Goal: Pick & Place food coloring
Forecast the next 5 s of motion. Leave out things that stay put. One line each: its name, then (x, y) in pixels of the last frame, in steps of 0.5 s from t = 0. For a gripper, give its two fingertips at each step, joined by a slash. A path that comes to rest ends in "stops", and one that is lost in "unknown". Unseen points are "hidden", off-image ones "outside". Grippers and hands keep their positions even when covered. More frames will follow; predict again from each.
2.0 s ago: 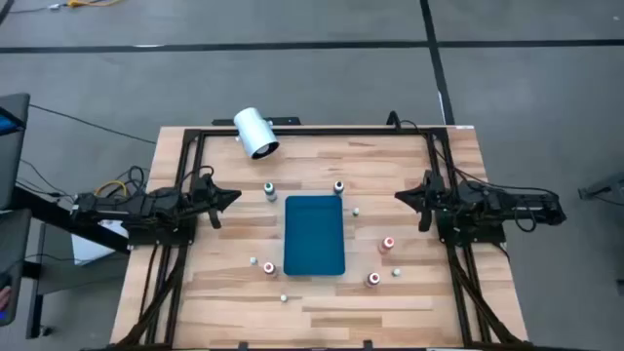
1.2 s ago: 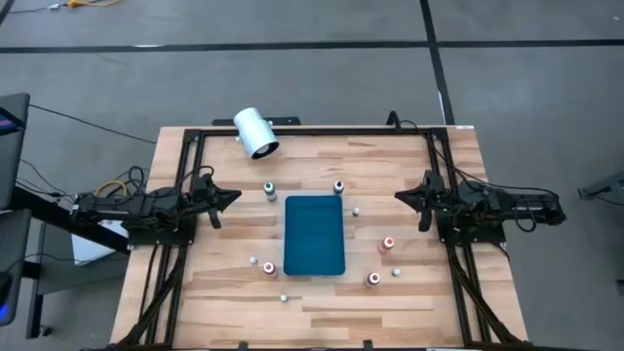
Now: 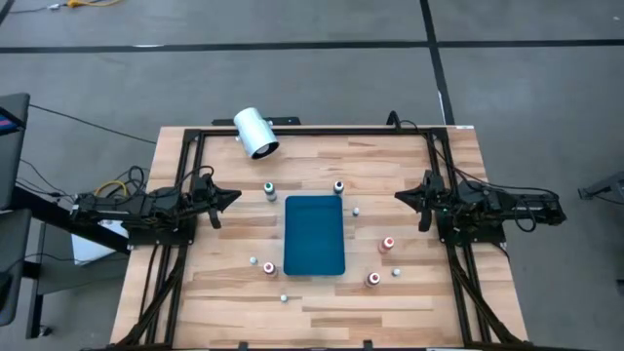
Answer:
robot's left gripper: (242, 193)/(242, 193) (242, 193)/(242, 193) (238, 183)/(238, 183) (241, 170)/(241, 170) (265, 186)/(265, 186) (271, 200)/(271, 200) (271, 201)/(271, 201) (269, 195)/(272, 200) (265, 185)/(272, 192) (270, 193)/(280, 200) (267, 185)/(278, 190)

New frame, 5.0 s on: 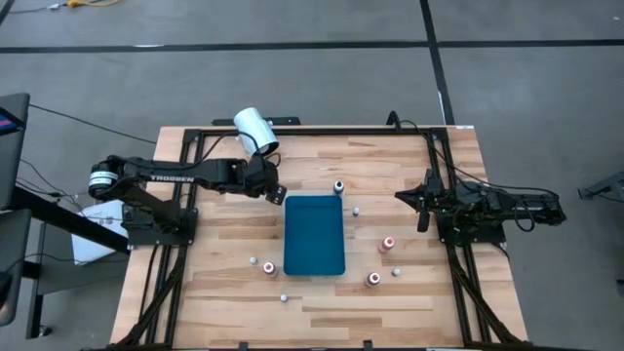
robot's left gripper: (267, 185)/(278, 190) (261, 182)/(273, 187) (266, 186)/(277, 191) (267, 186)/(278, 191) (269, 187)/(276, 191) (266, 182)/(273, 186) (280, 170)/(287, 176) (310, 185)/(311, 194) (317, 191)/(316, 202) (310, 177)/(317, 183) (303, 178)/(311, 183)

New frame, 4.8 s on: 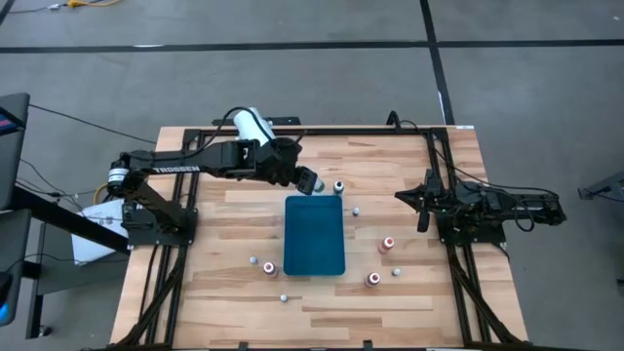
green food coloring bottle: (315, 182) (320, 199) (327, 207) hidden hidden hidden hidden hidden hidden hidden hidden
robot's left gripper: (308, 173)/(315, 177) (313, 190)/(320, 197) (326, 202)/(331, 211) (326, 201)/(330, 210) (305, 202)/(309, 211) (301, 200)/(306, 209) (296, 201)/(302, 209) (297, 203)/(303, 211) (295, 203)/(302, 211) stops

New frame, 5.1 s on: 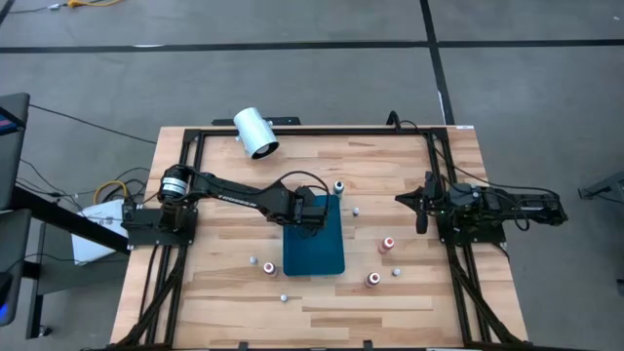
robot's left gripper: (292, 203)/(299, 211) (290, 200)/(301, 212) (292, 189)/(303, 203) (330, 166)/(341, 182) (337, 162)/(348, 174) (333, 172)/(345, 184) (330, 172)/(341, 183) (332, 175)/(343, 187) (331, 178)/(341, 190) (333, 180)/(338, 186) (333, 178)/(337, 183)

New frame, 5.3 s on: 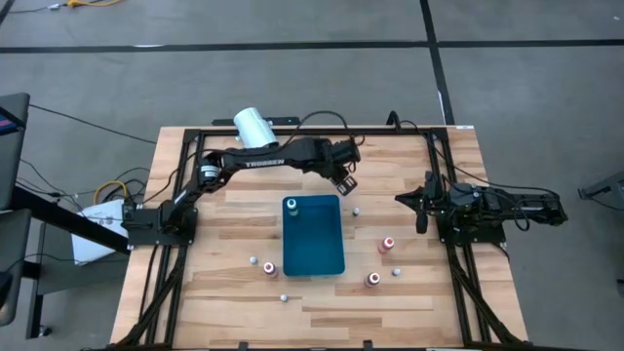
robot's left gripper: (337, 168)/(342, 173) (332, 153)/(336, 158) (319, 159)/(324, 164) (307, 178)/(312, 184) (295, 192)/(300, 199) (293, 201)/(299, 207) (286, 217)/(293, 221) stops

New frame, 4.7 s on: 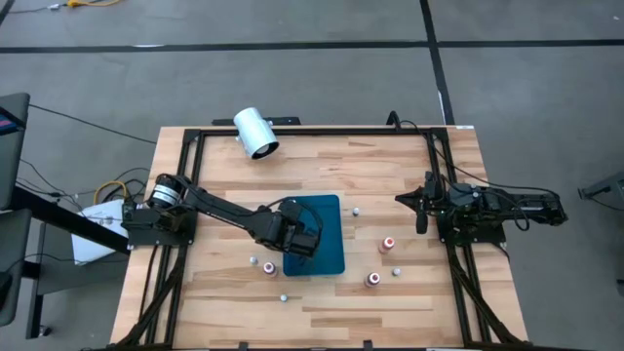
robot's left gripper: (289, 219)/(296, 222) (288, 218)/(297, 222) (287, 218)/(296, 223) (283, 217)/(294, 222) (276, 213)/(286, 220) (268, 208)/(278, 214) (264, 201)/(271, 207) (251, 195)/(257, 200) (244, 195)/(247, 203) (241, 201)/(243, 209) (239, 204)/(242, 211)

